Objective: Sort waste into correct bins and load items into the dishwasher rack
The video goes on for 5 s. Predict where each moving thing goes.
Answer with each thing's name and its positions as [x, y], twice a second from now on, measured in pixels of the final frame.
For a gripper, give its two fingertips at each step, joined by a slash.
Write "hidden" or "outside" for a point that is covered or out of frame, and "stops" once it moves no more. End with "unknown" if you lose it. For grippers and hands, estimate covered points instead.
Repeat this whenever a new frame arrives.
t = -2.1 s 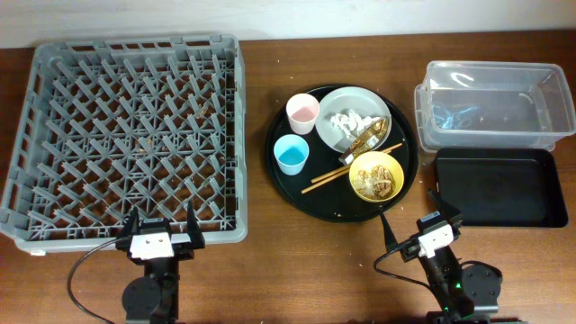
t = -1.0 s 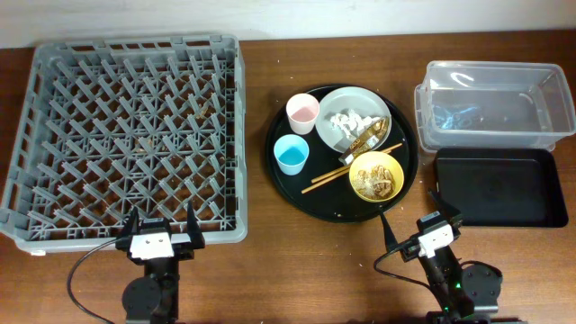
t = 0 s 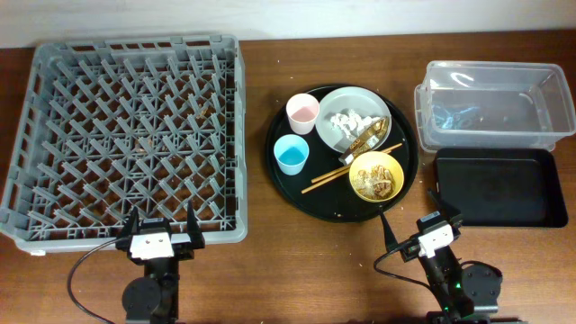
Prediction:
gold snack wrapper: [364, 140] [364, 140] [364, 140] [363, 141] [358, 143] [402, 119] [473, 93] [465, 96] stops
crumpled white napkin: [353, 123] [353, 123] [353, 123] [353, 123] hidden hidden [471, 100] [455, 107] stops
yellow bowl: [376, 176] [376, 176] [376, 176] [376, 176] [376, 176] [376, 176] [376, 176] [376, 176] [376, 176] [400, 182] [461, 186]
food scraps: [374, 182] [374, 182] [374, 182] [374, 182] [374, 182] [374, 182] [374, 182] [374, 182] [374, 182] [402, 193] [470, 206]
robot's left gripper: [138, 208]/[187, 203] [135, 209]/[185, 203] [131, 179]/[189, 183] [142, 116]/[197, 120] [159, 123]/[207, 125] stops
robot's right gripper: [382, 211]/[426, 190] [382, 211]/[426, 190] [403, 205]/[459, 178] [382, 94]/[423, 83] [338, 119]/[372, 132] [368, 105]/[368, 105] [483, 86]/[496, 99] [412, 98]/[458, 109] [344, 191]/[354, 189] [354, 182]/[354, 182] [460, 177]/[460, 177]

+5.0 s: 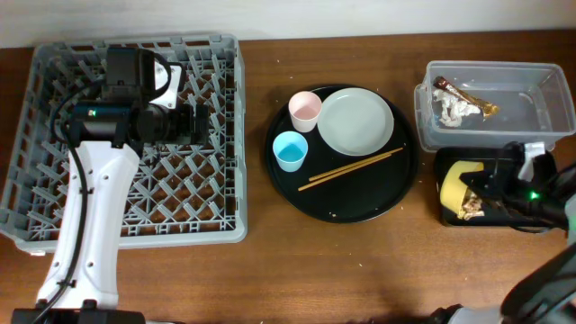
yellow bowl: [461, 186] [470, 176] [409, 168] [372, 177] [367, 185] stops
food scraps: [470, 206] [459, 198] stops
blue cup: [290, 151] [290, 151] [290, 151] [290, 152] [290, 153] [290, 153] [290, 153] [289, 153] [288, 153] [287, 153] [287, 137]
robot's left gripper: [159, 123]/[207, 125] [159, 123]/[207, 125] [159, 123]/[207, 125] [159, 123]/[207, 125] [159, 116]/[208, 119] [246, 119]/[286, 124] [260, 144]/[292, 145] [238, 128]/[271, 127] [165, 108]/[199, 100] [165, 108]/[199, 100] [229, 106]/[254, 101]
robot's right gripper: [460, 177]/[460, 177] [478, 161]/[478, 161] [474, 158]/[474, 158] [341, 188]/[342, 188] [340, 149]/[363, 146] [431, 125]/[453, 131] [422, 144]/[443, 150] [322, 129]/[342, 130] [279, 156]/[294, 156] [304, 156]/[312, 155] [316, 125]/[316, 125]

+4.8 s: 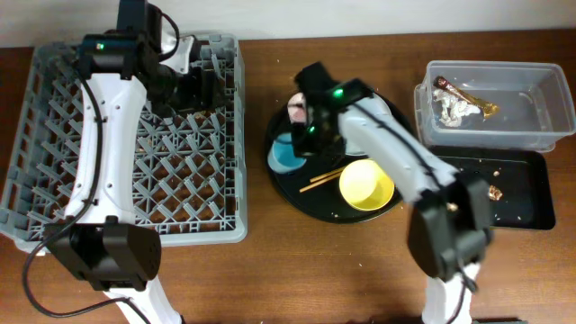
blue cup: [286, 153] [285, 126] [275, 125] [271, 129] [258, 127] [207, 110] [209, 147] [216, 179] [216, 179] [212, 179] [212, 183]
robot's left gripper: [199, 107]/[230, 102] [255, 123]/[253, 112] [278, 140]/[275, 126] [278, 140]/[275, 127] [275, 138]/[273, 128] [185, 110]/[210, 104] [187, 151]/[216, 148] [201, 178]/[230, 177] [204, 173]/[232, 172] [190, 163]/[235, 162] [191, 115]/[240, 110]
robot's right gripper: [302, 153]/[302, 153] [293, 135]/[293, 135] [289, 126]/[289, 126] [284, 136]/[284, 136] [284, 129]/[292, 130] [342, 134]/[355, 141] [352, 146]/[369, 151] [354, 147]/[372, 152] [354, 149]/[373, 154] [355, 143]/[372, 148] [311, 93]/[335, 96]

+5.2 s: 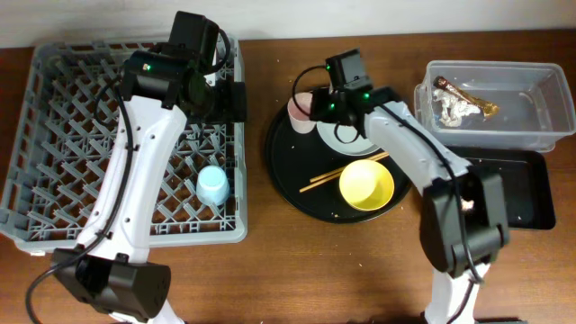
pink cup: [304, 112] [304, 119] [305, 102] [274, 111] [252, 109] [255, 94] [256, 98] [251, 104] [252, 105] [253, 100] [241, 100]
robot's left gripper: [191, 115]/[240, 110] [191, 116]/[241, 111] [233, 110]/[257, 96] [262, 121]/[260, 104] [262, 118]/[258, 104] [261, 120]/[259, 105] [255, 118]/[250, 100] [251, 117]/[246, 99] [248, 116]/[244, 99] [255, 116]/[251, 104] [235, 111]/[236, 101]
robot's right gripper: [312, 107]/[331, 110] [320, 121]/[320, 121] [321, 104]/[322, 104] [277, 110]/[277, 110] [267, 102]/[267, 102] [275, 97]/[275, 97] [274, 100]/[274, 100] [269, 106]/[270, 106] [270, 106]/[270, 106] [270, 104]/[270, 104] [281, 107]/[290, 111]

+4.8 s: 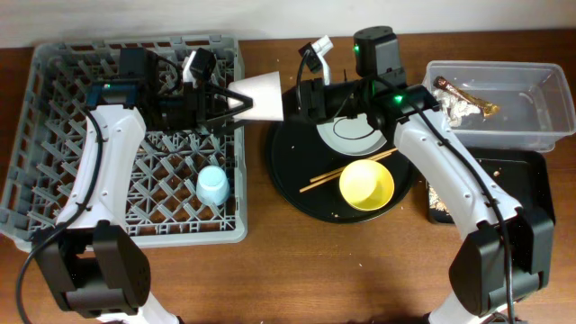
yellow bowl: [366, 185] [366, 185] [366, 185] [366, 185] [366, 185] [366, 185] [366, 185] [354, 174] [293, 116] [232, 58] [184, 17]
pink cup: [256, 97] [219, 104] [215, 114] [212, 115] [209, 121] [212, 127] [215, 134] [217, 139] stops
robot's left gripper: [254, 113]/[251, 103] [204, 125]/[220, 117] [191, 132]/[217, 132] [195, 140]/[220, 141] [188, 146]/[214, 147] [197, 158]/[232, 161] [217, 116]/[263, 121] [315, 157]/[349, 171] [333, 187]/[346, 192] [292, 115]/[292, 115] [171, 18]/[171, 18]
robot's right gripper: [268, 109]/[274, 111] [310, 118]/[325, 124] [322, 135]/[341, 139] [323, 138]/[342, 142] [324, 139]/[343, 142] [325, 141]/[344, 144] [372, 123]/[396, 128] [439, 143]/[484, 162] [439, 148]/[484, 165] stops

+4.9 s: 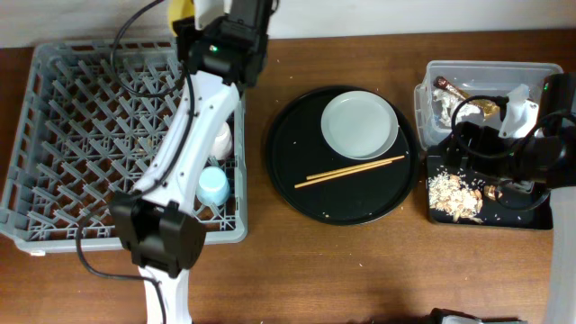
yellow bowl: [183, 12] [191, 36] [200, 60] [209, 85] stops
light grey plate: [359, 125] [359, 125] [359, 125] [359, 125] [359, 125] [359, 125] [359, 125] [322, 84] hidden hidden hidden
wooden chopstick: [356, 167] [356, 167] [356, 167] [356, 167] [356, 167] [356, 167] [356, 167] [354, 180] [353, 185] stops
wooden chopstick: [343, 174] [343, 174] [343, 174] [343, 174] [343, 174] [343, 174] [343, 174] [342, 188] [341, 195] stops
robot's left gripper: [175, 25]/[175, 25] [180, 42]/[180, 42] [183, 66]/[183, 66] [196, 76]/[215, 85] [253, 67]/[296, 78] [306, 130]/[333, 131] [321, 136]/[332, 137] [313, 107]/[313, 107] [160, 24]/[160, 24] [119, 50]/[119, 50] [140, 48]/[166, 56]

